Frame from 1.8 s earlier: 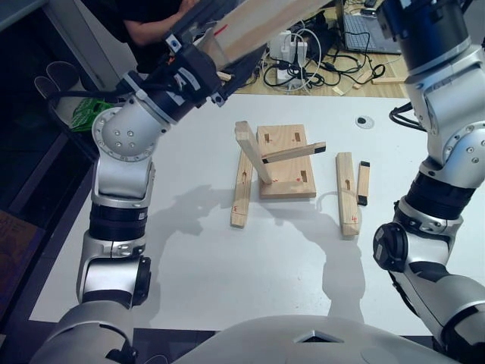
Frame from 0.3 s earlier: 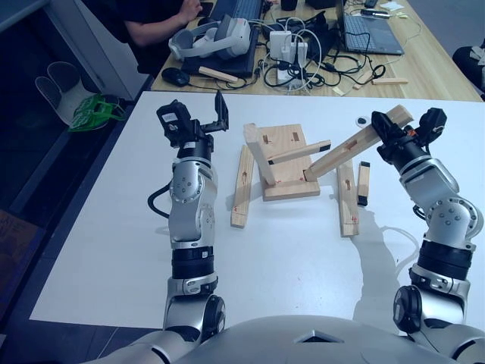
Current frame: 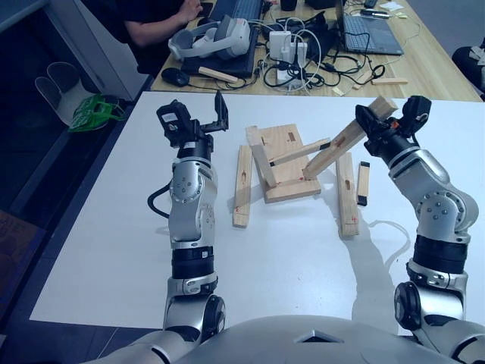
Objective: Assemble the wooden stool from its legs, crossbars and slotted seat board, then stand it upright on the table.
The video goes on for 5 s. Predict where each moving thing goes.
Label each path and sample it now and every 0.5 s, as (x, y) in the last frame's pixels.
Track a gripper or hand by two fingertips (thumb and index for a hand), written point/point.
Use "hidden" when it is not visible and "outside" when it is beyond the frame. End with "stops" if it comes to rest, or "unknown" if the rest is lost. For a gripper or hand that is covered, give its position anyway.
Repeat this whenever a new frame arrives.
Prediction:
slotted wooden seat board: (287, 164) (281, 169) (276, 174) (275, 175) (274, 176) (271, 174) (268, 172) stops
wooden stool leg: (261, 156) (265, 166) (267, 173) (264, 175) (261, 175) (255, 174) (245, 174) (244, 173) (245, 170) (249, 168) (261, 169)
wooden stool leg: (351, 137) (342, 139) (334, 141) (329, 143) (326, 144) (323, 143) (319, 142) (318, 144) (319, 145) (320, 140) (322, 136)
black-tipped wooden crossbar: (300, 152) (302, 157) (302, 161) (300, 163) (296, 165) (291, 164) (284, 163) (282, 164) (280, 166) (285, 162) (293, 159)
left gripper: (176, 101)/(219, 91) (180, 101)/(222, 91) (182, 101)/(224, 91) (181, 101)/(224, 90) (181, 101)/(223, 90) (179, 101)/(222, 91) (178, 101)/(220, 90) (178, 101)/(220, 90) (178, 100)/(220, 90) (173, 96)/(215, 85) (167, 98)/(207, 88)
right gripper: (358, 105)/(374, 108) (342, 109)/(362, 110) (328, 117)/(351, 115) (318, 129)/(344, 123) (314, 134)/(340, 126) (310, 132)/(336, 124) (305, 127)/(332, 119) (298, 125)/(324, 108) (296, 140)/(324, 126) (296, 37)/(336, 26) (308, 14)/(334, 7)

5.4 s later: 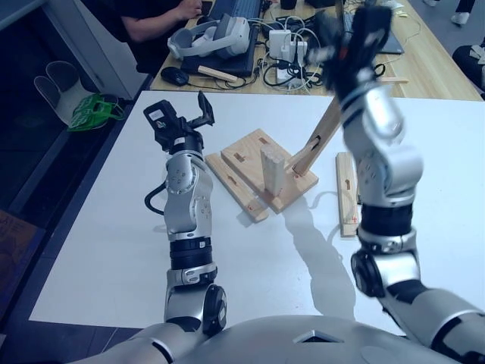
slotted wooden seat board: (269, 170) (270, 166) (271, 164) (274, 163) (279, 161) (279, 159) (283, 157) (311, 159) (329, 175) (320, 176) (312, 176)
wooden stool leg: (273, 171) (263, 165) (257, 161) (259, 159) (261, 155) (257, 151) (273, 147) (362, 146) (404, 144) (373, 127) (352, 110)
wooden stool leg: (325, 133) (326, 131) (326, 132) (328, 134) (331, 135) (329, 134) (335, 127) (361, 108) (359, 104) (321, 103) (292, 102)
black-tipped wooden crossbar: (299, 157) (294, 155) (291, 154) (293, 154) (295, 152) (293, 151) (304, 144) (361, 127) (375, 129) (347, 120) (324, 113)
wooden leg marked 4: (347, 193) (347, 193) (347, 193) (347, 193) (347, 193) (347, 193) (348, 194) (355, 195) (376, 199) stops
black-tipped wooden crossbar: (364, 184) (364, 184) (364, 184) hidden hidden hidden (364, 184) hidden (397, 198) hidden (397, 198)
left gripper: (162, 102)/(200, 91) (168, 102)/(205, 92) (170, 108)/(205, 98) (168, 113)/(202, 102) (164, 118)/(199, 105) (161, 128)/(192, 112) (163, 128)/(193, 110) (161, 127)/(192, 109) (161, 127)/(192, 109) (162, 126)/(193, 108) (154, 123)/(186, 104)
right gripper: (320, 17)/(329, 14) (339, 47)/(345, 45) (266, 92)/(268, 89) (212, 123)/(213, 119) (205, 125)/(205, 122) (183, 147)/(183, 144) (192, 142)/(193, 139) (321, 108)/(325, 106) (398, 82)/(403, 81) (345, 54)/(350, 52) (331, 56)/(338, 51)

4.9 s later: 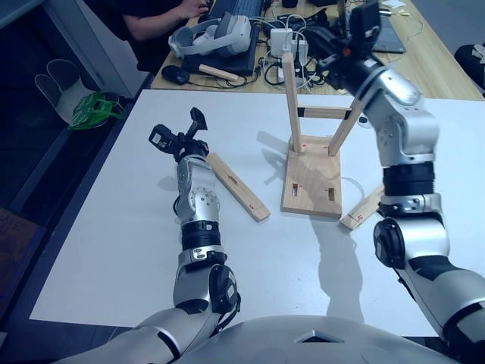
wooden stool leg: (347, 114) (354, 108) (352, 109) (352, 110) (353, 110) (356, 111) (354, 110) (352, 110) (353, 109) stops
wooden leg marked 4: (376, 199) (374, 199) (370, 199) (367, 197) (362, 193) stops
black-tipped wooden crossbar: hidden (395, 198) (391, 197) (388, 193) (387, 185) (404, 183) (402, 179) (399, 175) (391, 125) (381, 64) (354, 22)
left gripper: (162, 126)/(194, 108) (153, 116)/(187, 96) (161, 114)/(196, 94) (166, 114)/(202, 97) (165, 114)/(202, 99) (166, 114)/(203, 99) (168, 114)/(205, 98) (169, 114)/(207, 98) (179, 80)/(213, 68) (190, 38)/(220, 30) (205, 3)/(233, 0)
right gripper: (303, 32)/(308, 28) (395, 182)/(415, 173) (397, 232)/(422, 222) (368, 208)/(391, 197) (374, 202)/(399, 188) (405, 204)/(434, 195) (398, 195)/(421, 190) (392, 187)/(407, 185) (385, 142)/(401, 135) (378, 88)/(397, 75) (355, 51)/(375, 32)
person's right hand: (203, 1)/(209, 7) (200, 4)/(205, 12) (200, 8)/(205, 17) (202, 11)/(206, 19) (203, 10)/(207, 19) (209, 10)/(213, 16) (207, 8)/(211, 15) (204, 7)/(209, 13) (202, 5)/(208, 11) (201, 3)/(206, 9) (200, 1)/(205, 8)

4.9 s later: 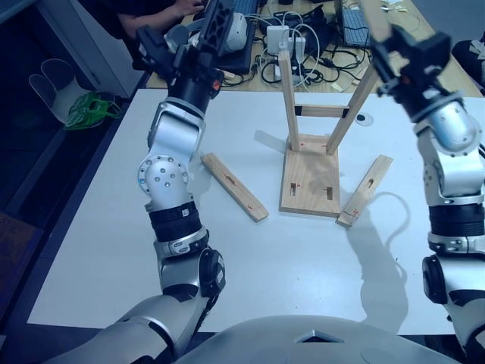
black-tipped wooden crossbar: (374, 15) (277, 52) (277, 52) (275, 55) (220, 84) (179, 110) (194, 121) (209, 133) (214, 145) (224, 138) (232, 127)
left gripper: (199, 4)/(226, 0) (230, 0)/(261, 0) (238, 0)/(255, 8) (239, 2)/(253, 10) (197, 46)/(208, 52) (166, 85)/(174, 88) (180, 98)/(188, 101) (195, 111)/(203, 113) (204, 125)/(212, 126) (214, 117)/(222, 118) (222, 107)/(230, 108)
right gripper: (373, 45)/(394, 27) (282, 75)/(299, 55) (285, 74)/(301, 55) (284, 86)/(299, 62) (277, 147)/(284, 135) (277, 187)/(278, 184) (307, 141)/(309, 139) (337, 96)/(340, 95) (340, 81)/(344, 80) (275, 149)/(277, 146) (233, 166)/(234, 163)

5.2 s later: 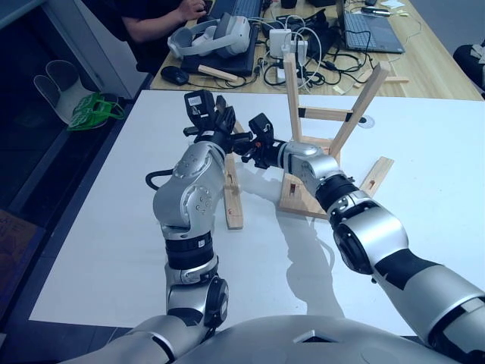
wooden leg marked 3: (230, 188) (230, 188) (229, 188) (227, 187) (228, 184) (227, 179) (224, 174) stops
black-tipped wooden crossbar: (233, 126) (224, 131) (217, 156) (215, 158) (217, 156) (221, 152) stops
left gripper: (224, 105)/(232, 107) (212, 115)/(221, 116) (211, 141)/(219, 142) (208, 143)/(216, 144) (208, 141)/(216, 142) (216, 135)/(223, 140) (223, 130)/(229, 138) (216, 123)/(227, 131) (202, 54)/(214, 56) (217, 85)/(222, 84) (222, 67)/(226, 67)
right gripper: (231, 148)/(233, 145) (297, 180)/(298, 177) (300, 167)/(301, 165) (299, 162)/(300, 159) (299, 161)/(300, 158) (299, 158)/(300, 155) (299, 153)/(300, 150) (299, 150)/(300, 148) (299, 151)/(301, 148) (299, 151)/(300, 148) (299, 147)/(301, 145)

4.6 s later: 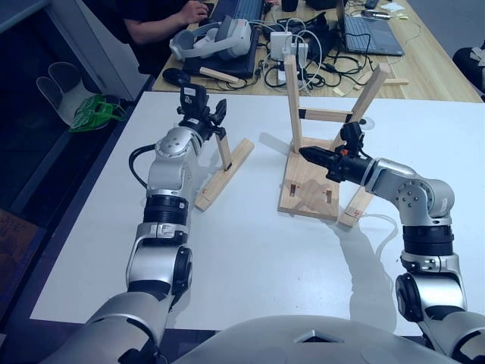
wooden leg marked 3: (224, 174) (224, 174) (224, 174) (224, 174) (229, 175) (233, 176) (233, 176) (228, 176) (219, 168) (201, 147) (190, 60)
black-tipped wooden crossbar: (223, 149) (223, 149) (223, 149) (223, 149) (244, 167) (261, 181) (261, 181) (256, 186) (246, 180) (228, 158) (222, 49)
left gripper: (221, 100)/(226, 99) (222, 59)/(227, 59) (217, 99)/(221, 99) (186, 110)/(191, 109) (213, 128)/(218, 129) (234, 145)/(240, 147) (231, 157)/(237, 161) (234, 159)/(242, 165) (230, 150)/(239, 158) (215, 125)/(224, 133) (181, 18)/(190, 20)
right gripper: (299, 151)/(300, 148) (299, 146)/(301, 144) (299, 146)/(300, 143) (301, 144)/(302, 142) (302, 142)/(303, 139) (303, 139)/(304, 137) (304, 135)/(305, 133) (303, 135)/(305, 132) (306, 130)/(308, 128) (314, 121)/(317, 118) (274, 144)/(276, 142)

